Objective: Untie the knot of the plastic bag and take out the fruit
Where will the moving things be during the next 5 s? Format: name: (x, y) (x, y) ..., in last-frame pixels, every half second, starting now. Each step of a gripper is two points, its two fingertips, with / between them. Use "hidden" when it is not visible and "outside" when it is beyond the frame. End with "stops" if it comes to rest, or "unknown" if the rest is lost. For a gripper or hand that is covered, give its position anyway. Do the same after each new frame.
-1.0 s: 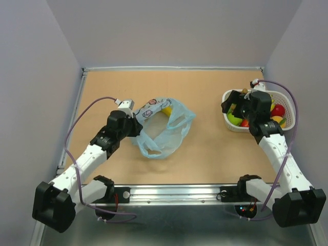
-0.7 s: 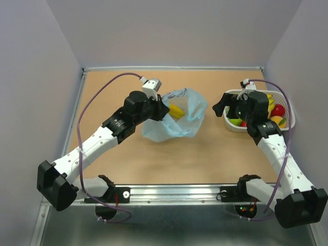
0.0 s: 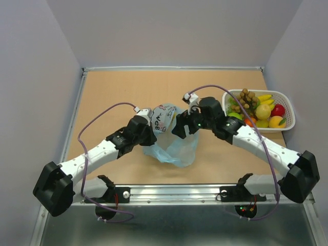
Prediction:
light blue plastic bag: (171, 135) (168, 135) (165, 135) (166, 135) (168, 135) (169, 132) (164, 126) (155, 113) (157, 117) (157, 119) (156, 121)
yellow banana bunch: (172, 118) (170, 119) (167, 119) (168, 119) (169, 119) (167, 118) (158, 121) (149, 136) (166, 102) (228, 87) (298, 110)
robot's left gripper: (156, 139)/(156, 139) (154, 134)/(154, 134) (152, 127)/(152, 127) (150, 128)/(150, 128) (152, 130)/(152, 130) (150, 131)/(150, 131) (141, 119)/(141, 119) (135, 104)/(135, 104) (133, 115)/(133, 115) (127, 117)/(127, 117) (127, 118)/(127, 118)
robot's right gripper: (171, 132)/(182, 123) (166, 129)/(179, 119) (158, 129)/(168, 120) (161, 133)/(170, 128) (154, 128)/(164, 125) (160, 121)/(160, 121) (154, 130)/(155, 129) (153, 151)/(154, 150) (152, 122)/(152, 120) (227, 83)/(229, 83) (277, 99)/(278, 100)

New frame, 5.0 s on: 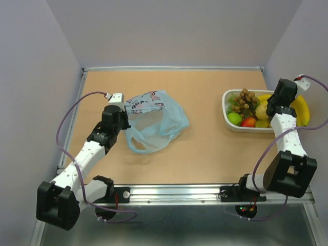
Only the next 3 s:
yellow banana bunch: (298, 110) (284, 109) stops
robot's left gripper: (127, 118)/(127, 118) (128, 117)/(128, 117) (130, 118)/(130, 118) (122, 120)/(138, 119) (99, 118)/(116, 114) (71, 137)/(88, 134) (77, 142)/(95, 140)
robot's right gripper: (277, 99)/(278, 100) (270, 98)/(272, 101) (270, 76)/(282, 91) (278, 83)/(297, 93) (266, 104)/(287, 109) (261, 133)/(281, 134) (252, 147)/(271, 148)

